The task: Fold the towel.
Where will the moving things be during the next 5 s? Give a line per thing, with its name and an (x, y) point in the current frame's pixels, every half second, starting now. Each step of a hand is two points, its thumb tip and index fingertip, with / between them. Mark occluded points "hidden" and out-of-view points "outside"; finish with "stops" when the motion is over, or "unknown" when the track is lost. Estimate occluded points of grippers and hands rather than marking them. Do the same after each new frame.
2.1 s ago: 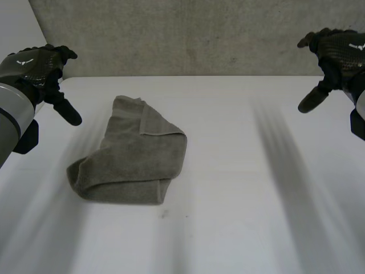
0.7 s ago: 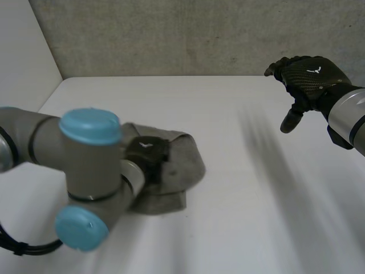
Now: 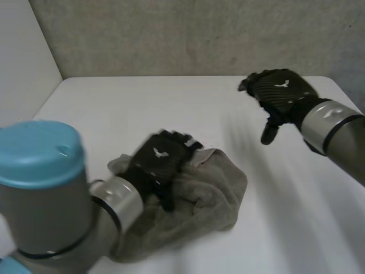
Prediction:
grey towel: (174, 203) (161, 208) (161, 207) (167, 111) (206, 170) (210, 166) (197, 148) (178, 127) (174, 143) (173, 144) (169, 146)
left robot hand: (170, 209)/(201, 146) (100, 231)/(117, 172) (99, 243)/(109, 212) (98, 110)/(102, 91) (126, 139)/(132, 125) (108, 130)/(116, 120) (104, 94)/(111, 84) (105, 54)/(112, 44) (110, 92)/(116, 83) (99, 113)/(105, 104) (94, 114)/(101, 105)
right robot hand: (265, 142)/(240, 89) (200, 201)/(146, 170) (173, 197)/(164, 187) (204, 57)/(197, 41) (237, 200)/(211, 162) (237, 136)/(216, 95) (237, 116)/(208, 92) (246, 78)/(231, 53) (243, 159)/(217, 116) (187, 153)/(155, 118) (189, 151)/(170, 129)

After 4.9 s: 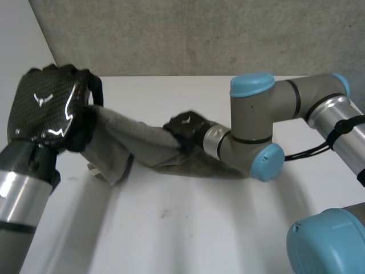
grey towel: (168, 146) (172, 147) (176, 147) (177, 152) (175, 154) (174, 155) (174, 155) (171, 121) (170, 136) (173, 155) (178, 171)
left robot hand: (92, 116)/(99, 106) (102, 107)/(108, 98) (111, 98)/(117, 91) (104, 112)/(110, 106) (97, 123)/(104, 117) (94, 125)/(100, 119) (91, 125)/(97, 119) (83, 70)/(90, 63) (93, 94)/(99, 86) (95, 114)/(101, 107) (95, 126)/(100, 120)
right robot hand: (185, 150)/(166, 130) (205, 154)/(184, 124) (225, 158)/(202, 118) (222, 148)/(190, 116) (209, 156)/(184, 138) (205, 165)/(182, 148) (202, 174)/(181, 154) (225, 85)/(213, 70) (267, 155)/(245, 131) (253, 185)/(227, 160) (225, 195)/(196, 171)

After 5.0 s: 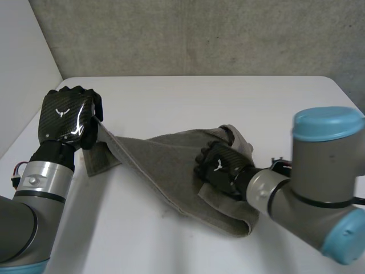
grey towel: (178, 171) (178, 171) (179, 162) (187, 136) (201, 153) (180, 65) (191, 143) stops
left robot hand: (95, 126)/(100, 120) (93, 126)/(98, 120) (82, 114)/(89, 108) (48, 78)/(59, 68) (84, 125)/(92, 119) outside (95, 140)/(102, 133) (93, 141)/(100, 134) (92, 143)/(99, 136) stops
right robot hand: (225, 195)/(196, 171) (214, 199)/(195, 185) (228, 171)/(216, 156) (312, 77)/(294, 49) (317, 122)/(295, 104) outside (278, 166)/(262, 146) (285, 169)/(267, 145) (292, 180)/(270, 149) (289, 174)/(266, 139) (278, 178)/(258, 146)

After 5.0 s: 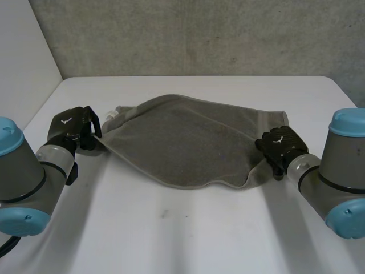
grey towel: (191, 142) (191, 142) (188, 111) (187, 52) (187, 56) (187, 137) (194, 152) (191, 143) (190, 147) stops
left robot hand: (92, 144)/(100, 137) (92, 144)/(100, 137) (30, 47)/(41, 43) outside (71, 47)/(77, 36) (87, 164)/(94, 155) (73, 159)/(82, 148) (96, 118)/(103, 100) (100, 119)/(105, 69) (104, 142)/(110, 87) (106, 152)/(112, 97)
right robot hand: (278, 178)/(258, 146) (275, 167)/(262, 145) (360, 37)/(347, 21) outside (310, 59)/(298, 38) (293, 155)/(274, 133) (312, 149)/(294, 133) (290, 122)/(278, 103) (300, 125)/(285, 88) (299, 153)/(290, 130) (303, 162)/(297, 147)

